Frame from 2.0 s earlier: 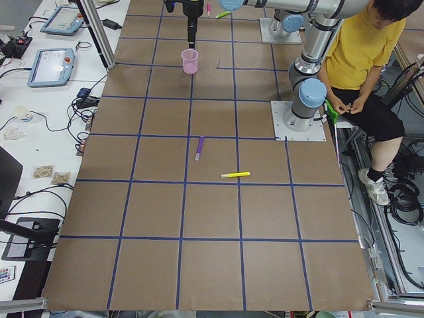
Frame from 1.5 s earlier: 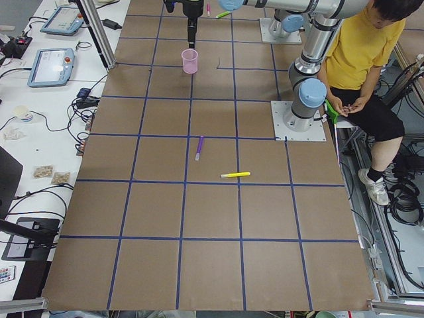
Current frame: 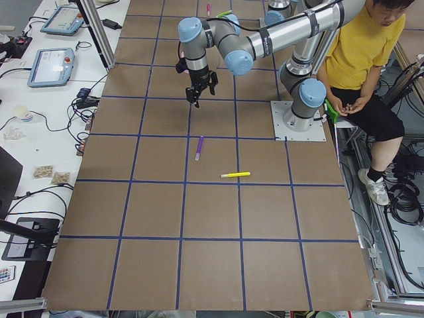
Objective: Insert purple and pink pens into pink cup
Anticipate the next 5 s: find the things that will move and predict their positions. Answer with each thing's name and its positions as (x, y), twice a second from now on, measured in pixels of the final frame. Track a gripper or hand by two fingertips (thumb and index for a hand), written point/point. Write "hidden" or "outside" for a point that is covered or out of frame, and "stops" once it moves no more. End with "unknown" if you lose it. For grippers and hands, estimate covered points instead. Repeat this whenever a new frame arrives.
left gripper: (197, 107)/(213, 94) (193, 119)/(211, 109) (190, 131)/(209, 124) (190, 136)/(210, 131) (191, 139)/(211, 136) (192, 141)/(210, 138) (192, 142)/(209, 140) (196, 142)/(205, 142) (196, 140)/(202, 140) (195, 138)/(200, 138) (193, 137)/(198, 137)

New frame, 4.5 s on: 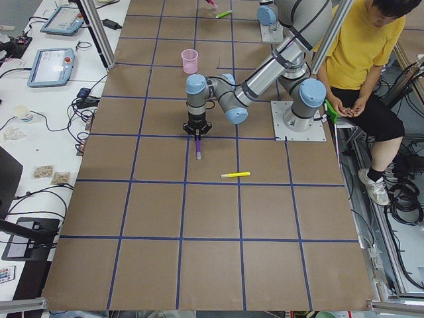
purple pen: (198, 146) (196, 146) (194, 145) (192, 145) (191, 144) (190, 144) (189, 143) (189, 143) (189, 142) (189, 136) (188, 133)
pink pen: (212, 3) hidden hidden hidden hidden hidden (187, 29) (189, 39) (190, 48) (192, 53) (190, 54)
left gripper: (195, 138)/(200, 138) (193, 137)/(198, 137) (192, 137)/(196, 137) (190, 136)/(194, 136) (189, 136)/(193, 136) (188, 135)/(192, 135) (187, 134)/(191, 134) (187, 134)/(191, 134) (187, 133)/(191, 133) (187, 127)/(191, 127) (186, 124)/(191, 124)
right gripper: outside outside outside outside outside outside (185, 22)/(188, 22) (186, 31)/(190, 31) (188, 40)/(192, 40) (190, 44)/(193, 44) (187, 45)/(191, 45)

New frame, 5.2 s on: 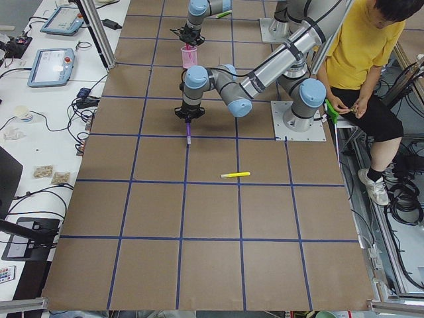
purple pen: (188, 132) (187, 128) (186, 106) (184, 74) (183, 55) (185, 52) (186, 48) (187, 51) (192, 56) stops
left gripper: (185, 123)/(191, 123) (185, 119)/(190, 119) (183, 97)/(188, 97) (180, 66)/(185, 66) (179, 47)/(184, 47) (180, 44)/(185, 43) (181, 40)/(185, 39) (181, 43)/(186, 42) (177, 44)/(192, 41) (172, 52)/(190, 47) (170, 59)/(189, 52)
hand on the right: (352, 109)/(355, 115) (352, 109)/(355, 115) (352, 109)/(355, 115) (352, 109)/(355, 115) (352, 110)/(354, 115) (353, 110)/(353, 116) (353, 111)/(351, 117) (353, 110)/(346, 115) (353, 104)/(349, 109) stops

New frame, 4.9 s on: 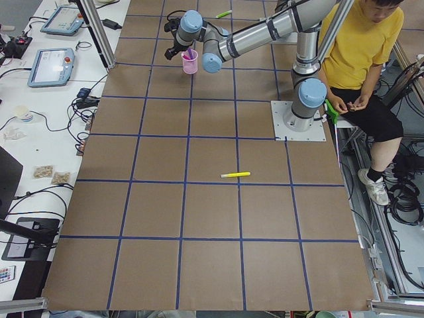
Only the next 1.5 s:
left gripper: (168, 60)/(187, 53) (180, 55)/(193, 48) (193, 50)/(199, 43) (201, 47)/(203, 40)
hand on the left: (346, 109)/(344, 113) (349, 107)/(346, 110) (351, 105)/(348, 108) (353, 104)/(350, 107)

